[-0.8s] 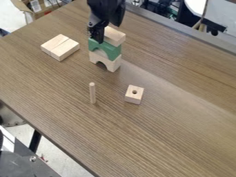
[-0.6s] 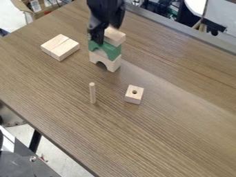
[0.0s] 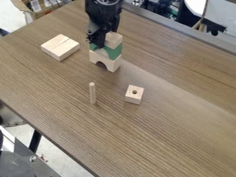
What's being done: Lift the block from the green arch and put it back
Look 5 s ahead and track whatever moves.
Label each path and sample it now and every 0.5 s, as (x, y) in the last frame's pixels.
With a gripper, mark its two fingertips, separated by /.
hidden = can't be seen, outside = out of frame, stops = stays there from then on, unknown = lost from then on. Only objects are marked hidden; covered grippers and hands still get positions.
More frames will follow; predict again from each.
rectangular wooden block: (108, 37) (112, 28) (110, 11) (107, 7) (105, 2) (107, 11) (108, 18) (107, 25) (106, 30) (106, 33) (110, 37)
black robot gripper: (101, 47)/(113, 35) (105, 38)/(117, 25) (102, 22)/(114, 8) (100, 18)/(112, 4) (97, 13)/(110, 0) (100, 21)/(112, 8) (100, 29)/(113, 16) (99, 35)/(112, 22) (98, 40)/(111, 27) (99, 43)/(111, 30) (103, 47)/(115, 34)

